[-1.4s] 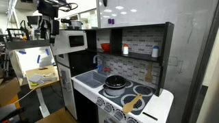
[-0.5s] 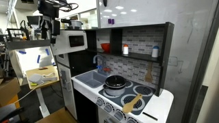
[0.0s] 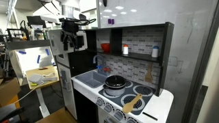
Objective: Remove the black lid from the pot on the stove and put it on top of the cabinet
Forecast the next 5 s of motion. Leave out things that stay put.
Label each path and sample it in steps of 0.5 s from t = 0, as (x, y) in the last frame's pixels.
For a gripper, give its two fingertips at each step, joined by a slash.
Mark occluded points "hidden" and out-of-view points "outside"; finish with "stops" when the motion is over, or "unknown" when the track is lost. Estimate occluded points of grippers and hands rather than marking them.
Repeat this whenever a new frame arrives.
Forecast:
gripper: (75, 55)/(66, 50) (95, 60)/(85, 56) (110, 67)/(99, 63) (119, 74)/(107, 69) (121, 78)/(110, 73) (124, 79)/(112, 74) (122, 81)/(110, 76) (121, 81)/(109, 77) (121, 80)/(110, 77) (118, 80)/(113, 78) (117, 79)/(113, 78)

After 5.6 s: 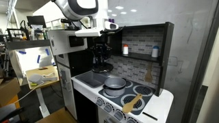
black pot lid: (102, 68) (78, 60) (76, 47) (75, 33) (75, 20) (82, 17) (86, 16) (90, 16) (95, 20) (100, 25) (101, 27)
gripper: (105, 66)/(100, 65) (81, 57)/(76, 57) (64, 39)/(60, 39) (67, 25)/(63, 26) (76, 17)/(72, 18) (84, 14)/(79, 15) (87, 12)/(83, 13) (91, 13)/(87, 14) (97, 17)/(93, 18) (102, 25)/(99, 26) (103, 25)/(99, 26)

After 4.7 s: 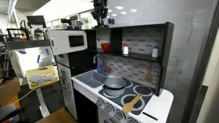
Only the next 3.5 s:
gripper: (102, 25)/(99, 26) (103, 24)/(98, 25) (104, 16)/(95, 18) (98, 1)/(89, 5) outside/(88, 2) (95, 2)/(87, 7) (94, 8)/(87, 11) (95, 8)/(88, 10)

